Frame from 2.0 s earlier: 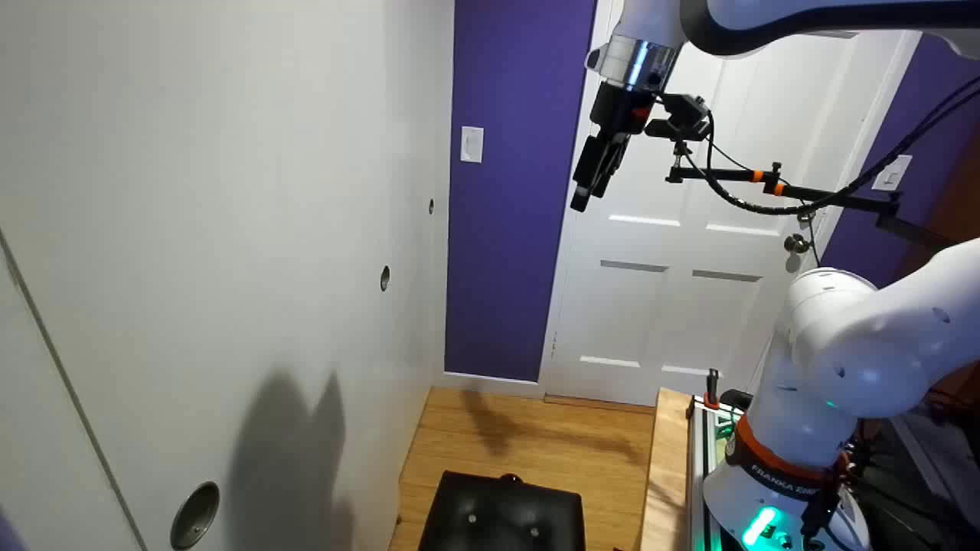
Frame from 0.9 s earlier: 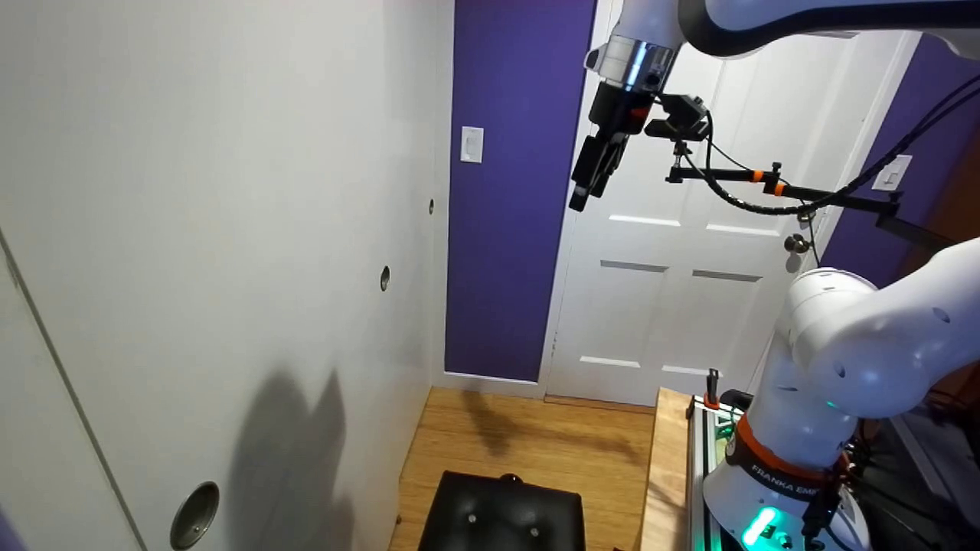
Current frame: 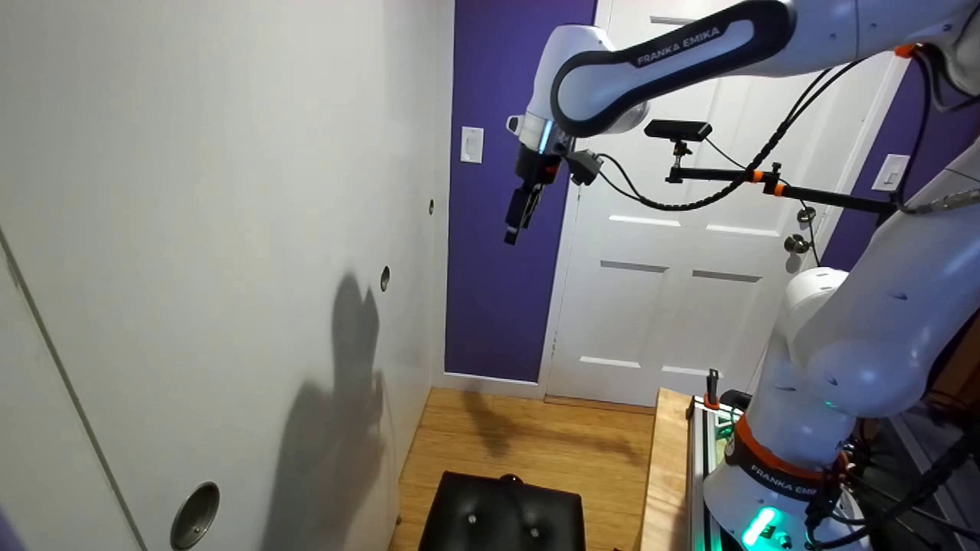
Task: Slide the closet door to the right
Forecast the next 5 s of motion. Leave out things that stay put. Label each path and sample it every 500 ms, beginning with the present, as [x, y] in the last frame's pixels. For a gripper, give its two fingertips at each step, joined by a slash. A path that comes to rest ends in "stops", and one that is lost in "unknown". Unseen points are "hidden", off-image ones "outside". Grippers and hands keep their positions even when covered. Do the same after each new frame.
gripper: [522, 227]/[510, 243] [490, 240]/[478, 254] [486, 239]/[474, 254] [477, 250]/[466, 266] [450, 274]/[447, 281] [427, 280]/[427, 280] [406, 281]/[406, 281] [391, 282]/[391, 282] stops

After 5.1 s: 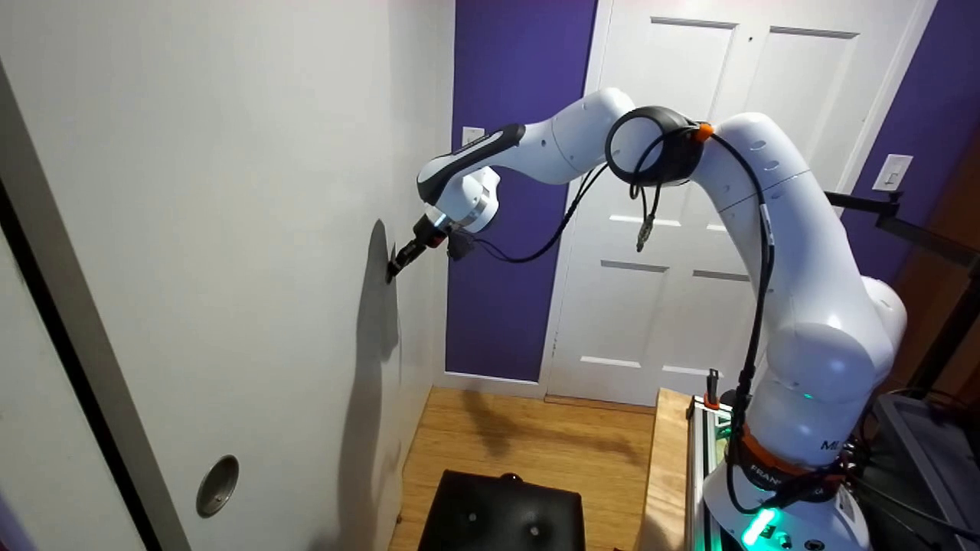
white sliding closet door: [224, 260] [275, 257] [315, 257] [334, 257] stops
gripper: [394, 274]/[394, 274] [403, 258]/[403, 258] [416, 235]/[416, 235] [432, 211]/[432, 211] [457, 220]/[457, 220] [446, 253]/[446, 253] [449, 262]/[449, 262] [454, 258]/[454, 258] [456, 279]/[456, 279] [458, 280]/[458, 280] [445, 324]/[445, 324]

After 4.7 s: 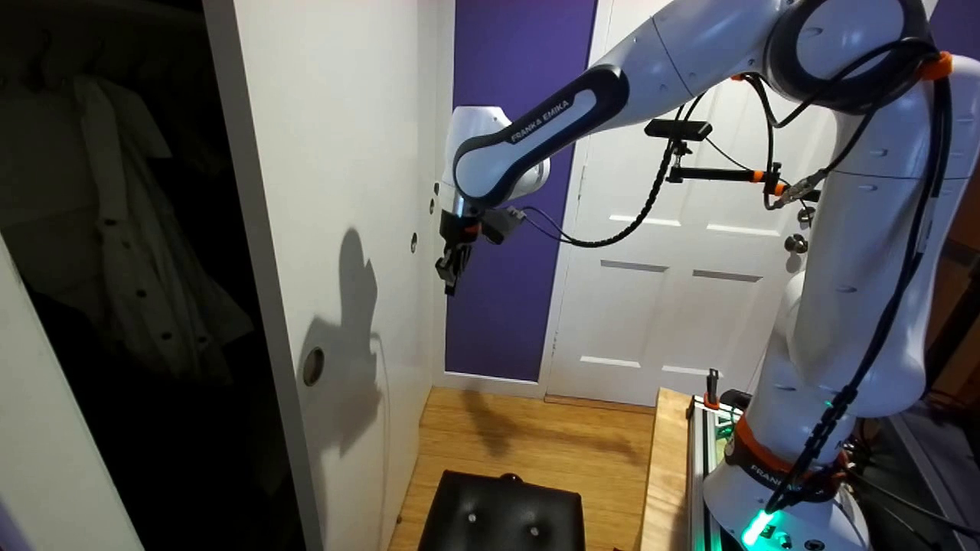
gripper: [452, 293]/[452, 293] [427, 346]/[427, 346] [388, 379]/[388, 380] [375, 377]/[375, 378] [334, 391]/[334, 391] [303, 376]/[303, 376] [297, 368]/[297, 369] [301, 379]/[301, 379] [287, 390]/[287, 391] [285, 368]/[285, 368] [285, 367]/[285, 367]

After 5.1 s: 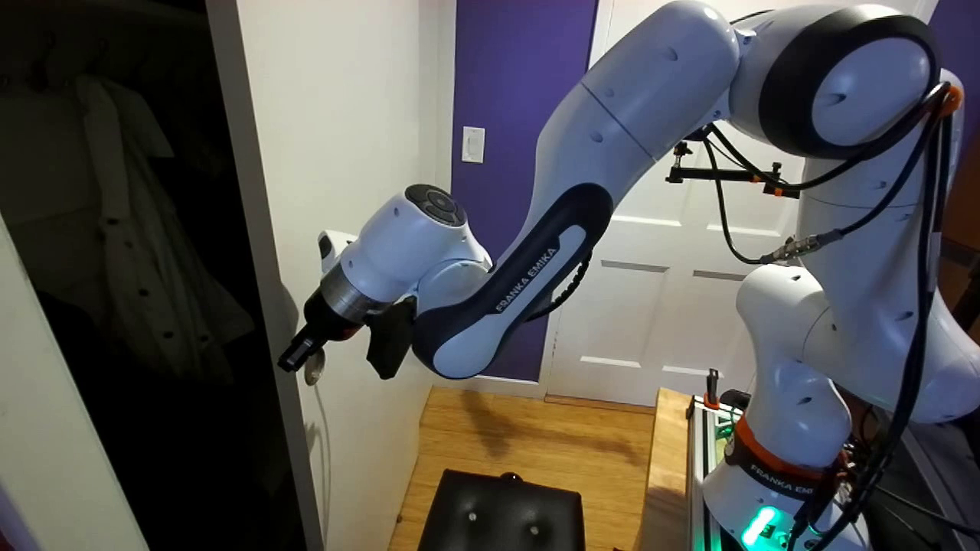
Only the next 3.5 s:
white sliding closet door: [335, 257] [348, 257] [369, 257] [385, 257] stops
gripper: [286, 366]/[285, 367] [295, 356]/[295, 356] [325, 315]/[324, 315] [357, 285]/[356, 285] [376, 273]/[376, 273] [388, 269]/[387, 270] [400, 283]/[400, 283] [431, 274]/[419, 286]

